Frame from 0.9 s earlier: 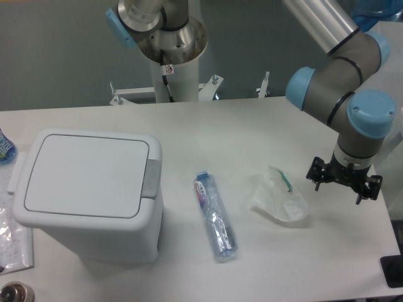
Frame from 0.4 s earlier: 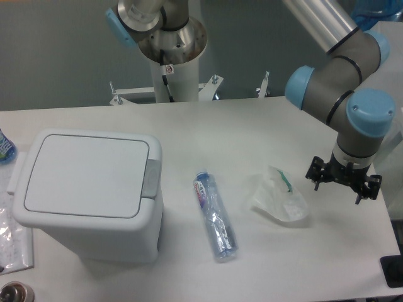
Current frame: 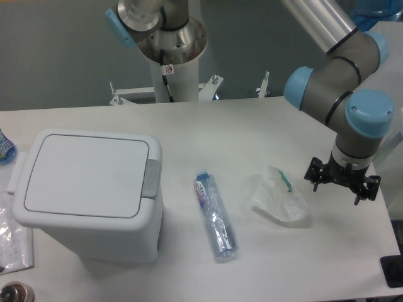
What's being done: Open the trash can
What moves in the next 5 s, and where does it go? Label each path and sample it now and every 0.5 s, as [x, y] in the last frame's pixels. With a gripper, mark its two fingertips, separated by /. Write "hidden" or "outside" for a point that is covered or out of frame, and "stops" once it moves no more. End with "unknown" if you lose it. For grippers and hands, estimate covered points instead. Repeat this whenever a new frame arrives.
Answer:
white trash can lid: [87, 176] [87, 176] [87, 176] [87, 176] [87, 176] [87, 176] [87, 176] [87, 176] [67, 165] [40, 153] [35, 152]
gripper: [356, 202]/[318, 190] [355, 205]/[315, 200] [336, 221]/[296, 222] [297, 223]/[252, 220] [247, 217]/[200, 211] [227, 192]/[181, 186] [201, 194]/[155, 186] [199, 193]/[154, 185] [199, 192]/[153, 185] [205, 192]/[158, 184] [245, 196]/[196, 191]

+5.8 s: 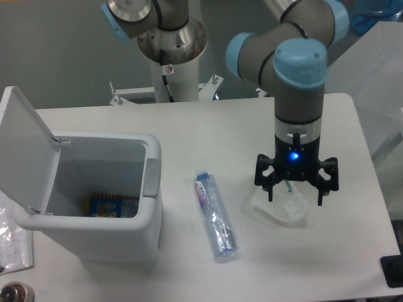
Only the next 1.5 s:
gripper: [320, 201]/[275, 198] [317, 208]/[274, 201] [327, 195]/[288, 183] [323, 194]/[285, 180]

